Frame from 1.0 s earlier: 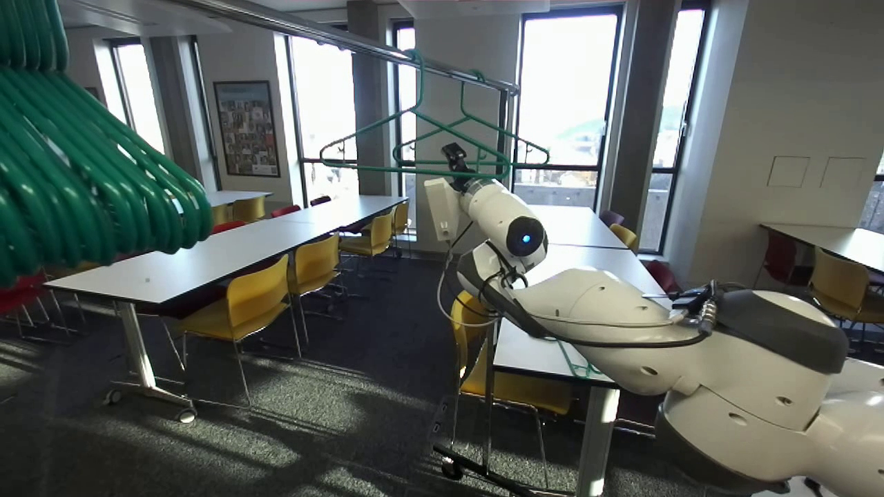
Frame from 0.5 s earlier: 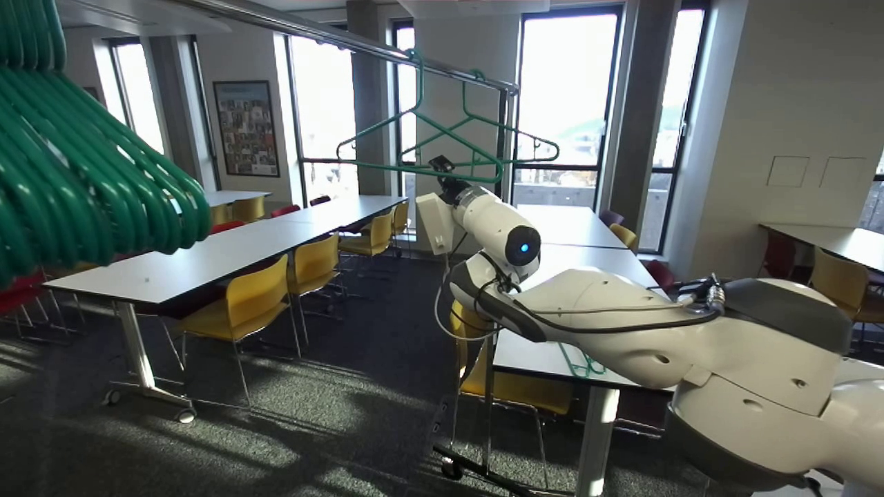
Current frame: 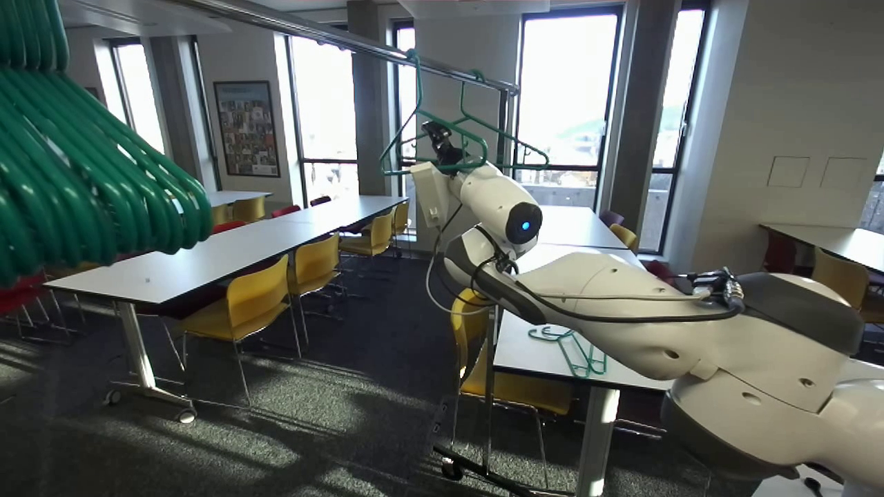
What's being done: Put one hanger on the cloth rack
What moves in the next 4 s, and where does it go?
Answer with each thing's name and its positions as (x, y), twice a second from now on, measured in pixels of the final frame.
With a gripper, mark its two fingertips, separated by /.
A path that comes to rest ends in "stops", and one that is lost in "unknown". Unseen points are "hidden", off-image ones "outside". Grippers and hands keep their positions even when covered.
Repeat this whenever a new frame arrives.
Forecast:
gripper: (433, 160)/(424, 125) (426, 159)/(418, 124) (410, 183)/(411, 145) (416, 218)/(423, 182) (429, 273)/(437, 243) (465, 300)/(471, 273) (483, 326)/(482, 298) (490, 341)/(480, 314) (514, 349)/(496, 327)

